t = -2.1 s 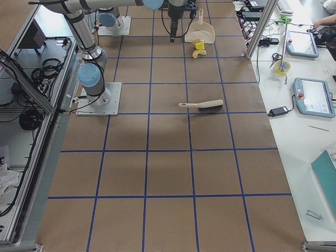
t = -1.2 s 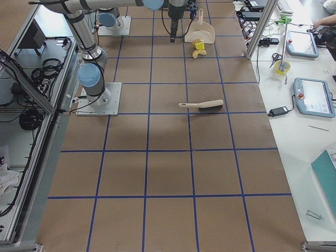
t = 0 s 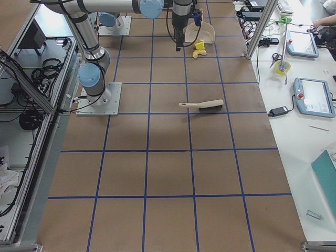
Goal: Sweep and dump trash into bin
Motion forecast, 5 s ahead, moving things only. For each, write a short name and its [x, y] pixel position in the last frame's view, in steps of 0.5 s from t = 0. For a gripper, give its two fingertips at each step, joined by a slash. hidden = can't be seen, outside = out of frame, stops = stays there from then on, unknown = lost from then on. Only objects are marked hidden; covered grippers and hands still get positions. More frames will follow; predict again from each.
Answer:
beige hand brush with dark bristles: [205, 106] [205, 106] [205, 106] [205, 106] [205, 106] [205, 106] [205, 106] [205, 105] [205, 105] [206, 98] [207, 86]
robot's left gripper: [200, 9]/[194, 15] [204, 9]/[194, 12] [207, 10]/[196, 11] [207, 15]/[196, 15] [207, 17]/[196, 18] [206, 18]/[197, 18] [204, 18]/[200, 18] stops
robot's right gripper: [177, 50]/[181, 63] [178, 72]/[184, 84] [181, 86]/[186, 98] [183, 92]/[187, 105] [185, 99]/[189, 111] [185, 100]/[188, 113] [184, 101]/[187, 113] [184, 104]/[187, 112] [184, 105]/[186, 111] [185, 106]/[186, 109] [189, 91]/[190, 94]

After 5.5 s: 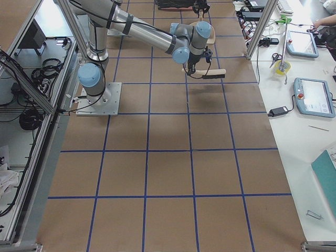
beige hand brush with dark bristles: [208, 74] [201, 67] [194, 60] [191, 56] [192, 53] [192, 50] [192, 42] [192, 35] [192, 31] [194, 30] [201, 37]
yellow sponge: hidden hidden [200, 46] [201, 45] [202, 44] [204, 42] [207, 39] [210, 36] [211, 35] stops
curved pale bread piece: hidden hidden [198, 53] [199, 53] [201, 52] [203, 51] [205, 46] [206, 42] [206, 41] [205, 40] [206, 37]
orange-brown food lump: hidden hidden [196, 42] [196, 42] [197, 42] [197, 41] [198, 36] [198, 31] hidden hidden [200, 30]
robot's right gripper: [188, 70]/[188, 73] [179, 58]/[179, 61] [175, 54]/[175, 57] [172, 53]/[172, 56] [172, 50]/[171, 52] [176, 42]/[175, 44] [177, 34]/[176, 36] [176, 27]/[175, 30] [174, 21]/[173, 24] [177, 26]/[176, 28] [182, 35]/[182, 38]

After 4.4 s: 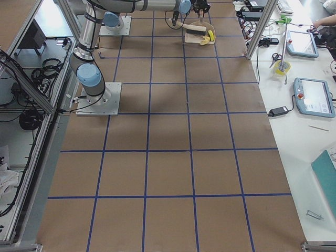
beige hand brush with dark bristles: [193, 28] [200, 35] [206, 44] [213, 54] [214, 67] [213, 82] [211, 95] [211, 99] [210, 103] [210, 104] [209, 105]
beige dustpan: [201, 31] [201, 31] [204, 28] [209, 22] hidden hidden hidden hidden hidden hidden hidden
yellow sponge: [211, 35] [211, 34] [213, 30] [217, 24] hidden hidden hidden hidden hidden hidden hidden
curved pale bread piece: [205, 40] [206, 38] [208, 34] [213, 28] hidden hidden hidden hidden hidden hidden hidden
robot's left gripper: [204, 18]/[200, 18] [204, 18]/[200, 18] [204, 18]/[200, 18] [206, 17]/[202, 18] [207, 9]/[203, 10] outside outside outside outside outside outside
robot's right gripper: [175, 23]/[174, 26] [181, 34]/[181, 36] [187, 42]/[187, 44] [194, 52]/[194, 54] [195, 66]/[195, 69] [192, 84]/[192, 88] [190, 94]/[191, 97] [190, 98]/[190, 101] [189, 101]/[190, 104] [189, 102]/[189, 106] [189, 100]/[190, 108]

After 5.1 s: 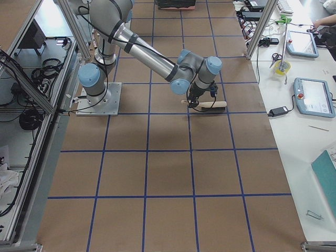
beige dustpan: hidden hidden hidden [202, 1] [203, 10] [203, 19] [204, 29] stops
robot's left gripper: outside outside outside outside outside [207, 9]/[203, 9] [206, 16]/[202, 16] [204, 18]/[200, 18] [204, 18]/[199, 19] [206, 14]/[196, 15] [201, 1]/[191, 3]
robot's right gripper: [189, 98]/[190, 108] [189, 89]/[190, 101] [186, 65]/[187, 76] [183, 46]/[184, 58] [179, 43]/[180, 54] [178, 41]/[179, 52] [177, 38]/[177, 49] [176, 38]/[177, 49] [175, 38]/[175, 49] stops

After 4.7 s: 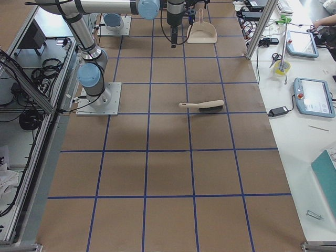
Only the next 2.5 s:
robot's left gripper: [205, 11]/[195, 12] outside outside outside outside outside

